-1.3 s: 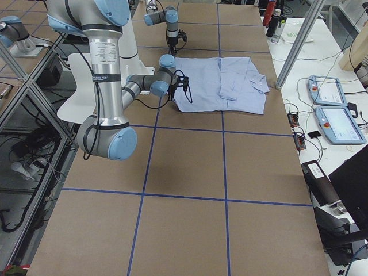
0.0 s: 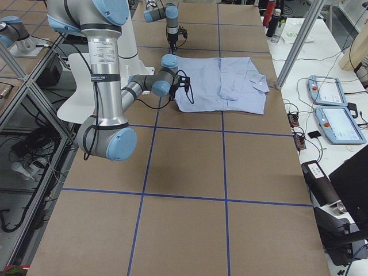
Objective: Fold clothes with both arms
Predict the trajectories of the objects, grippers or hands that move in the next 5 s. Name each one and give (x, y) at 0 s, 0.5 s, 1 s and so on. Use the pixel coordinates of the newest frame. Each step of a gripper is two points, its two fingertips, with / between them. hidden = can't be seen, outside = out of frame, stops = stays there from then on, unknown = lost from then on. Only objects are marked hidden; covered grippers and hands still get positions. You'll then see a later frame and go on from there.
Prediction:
light blue shirt: (220, 85) (213, 84) (206, 82) (199, 81) (204, 81) (210, 81) (216, 80) (219, 79) (221, 78) stops
robot's left gripper: (174, 56)/(174, 56) (171, 45)/(171, 45) (161, 40)/(161, 40) (155, 41)/(155, 41) (176, 42)/(176, 42) (204, 42)/(204, 42) (225, 43)/(225, 43) (235, 41)/(235, 41) (235, 44)/(235, 45) (236, 46)/(236, 46) (235, 44)/(236, 48)
robot's right gripper: (173, 100)/(173, 100) (169, 94)/(169, 95) (154, 90)/(154, 90) (151, 87)/(151, 87) (175, 85)/(175, 85) (202, 87)/(202, 87) (229, 88)/(228, 88) (241, 91)/(240, 91) (243, 95)/(243, 96) (242, 96)/(242, 96) (240, 99)/(238, 105)

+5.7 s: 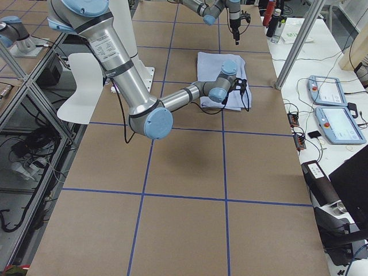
light blue shirt: (224, 82) (224, 82) (224, 82) (224, 82) (223, 82) (216, 85) (208, 88) (197, 92) (181, 97) (171, 100) (171, 100)
robot's left gripper: (235, 40)/(237, 45) (235, 39)/(237, 44) (235, 37)/(237, 43) (235, 37)/(237, 43) (235, 37)/(237, 43) (235, 37)/(237, 43) (235, 37)/(237, 42) (235, 37)/(237, 42) (235, 37)/(237, 42) (230, 36)/(232, 41) (205, 47)/(207, 51)
robot's right gripper: (227, 91)/(225, 104) (213, 93)/(210, 105) (209, 95)/(207, 105) (209, 97)/(208, 102) (208, 99)/(208, 99) (203, 92)/(203, 93) (185, 91)/(185, 91) (160, 95)/(160, 95) (135, 100)/(135, 100) (143, 88)/(142, 97) (175, 71)/(174, 86)

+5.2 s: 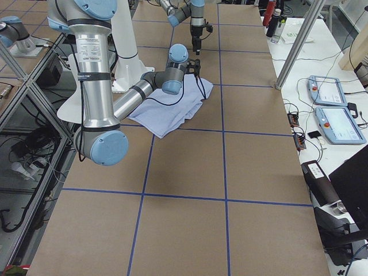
light blue shirt: (171, 100) (171, 100) (171, 100) (171, 100) (171, 100) (174, 99) (187, 95) (196, 92) (203, 90) (210, 88) (209, 89)
robot's left gripper: (195, 52)/(198, 56) (176, 64)/(180, 68) (173, 66)/(176, 71) (173, 67)/(176, 71) (174, 69)/(174, 69) (177, 66)/(177, 66) (205, 64)/(205, 64) (226, 67)/(227, 67) (240, 67)/(240, 67) (244, 66)/(244, 66) (243, 60)/(246, 61)
robot's right gripper: (181, 69)/(180, 85) (184, 69)/(183, 84) (185, 70)/(184, 85) (185, 72)/(184, 86) (186, 73)/(185, 88) (186, 75)/(185, 89) (188, 76)/(186, 90) (190, 76)/(188, 91) (191, 77)/(190, 91) (193, 79)/(192, 93) (201, 83)/(199, 97)

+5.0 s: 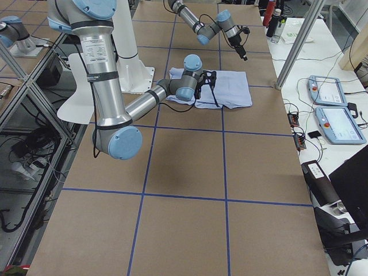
robot's left gripper: (243, 59)/(246, 61) (237, 54)/(240, 55) (237, 54)/(239, 55) (237, 54)/(239, 54) (237, 54)/(239, 54) (237, 54)/(239, 54) (233, 53)/(236, 54) (210, 53)/(214, 53) (182, 64)/(187, 66) (173, 69)/(178, 72) (173, 68)/(177, 72)
robot's right gripper: (201, 84)/(200, 97) (205, 88)/(204, 100) (197, 92)/(197, 102) (194, 98)/(195, 107) (194, 102)/(195, 110) (193, 105)/(194, 113) (193, 99)/(194, 107) (189, 87)/(191, 97) (187, 79)/(188, 90) stops

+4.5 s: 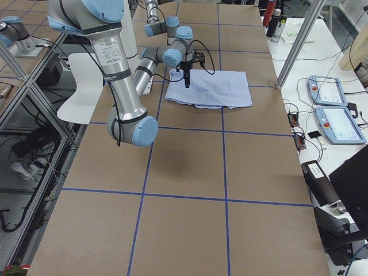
robot's left gripper: (173, 69)/(178, 72) (173, 68)/(177, 72) (171, 69)/(175, 73) (170, 71)/(173, 74) (171, 72)/(171, 72) (171, 66)/(171, 67) stops
robot's right gripper: (186, 77)/(188, 88) (187, 77)/(188, 88) (187, 78)/(188, 89) (187, 79)/(187, 89) (187, 79)/(187, 89) (185, 77)/(184, 88) (180, 80)/(175, 90) (176, 87)/(169, 95) (174, 92)/(168, 99) (172, 93)/(166, 101) (172, 94)/(165, 101)

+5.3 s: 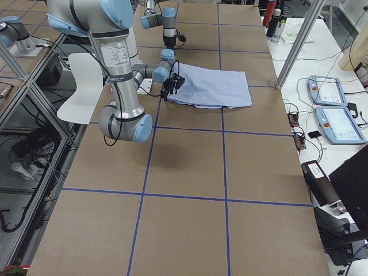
robot's left gripper: (171, 66)/(171, 66) (172, 66)/(172, 66) (172, 66)/(172, 66) (172, 66)/(172, 66) (169, 63)/(169, 63) (160, 64)/(160, 64) (167, 58)/(167, 58) (191, 60)/(191, 60) (210, 61)/(210, 61) (218, 67)/(218, 67) (223, 71)/(223, 71)
robot's right gripper: (172, 94)/(165, 101) (171, 96)/(167, 100) (169, 98)/(169, 98) (171, 91)/(170, 91) (166, 88)/(165, 88) (156, 80)/(156, 80) (168, 78)/(168, 79) (189, 78)/(189, 78) (210, 78)/(209, 79) (221, 83)/(221, 83) (224, 88)/(224, 88)

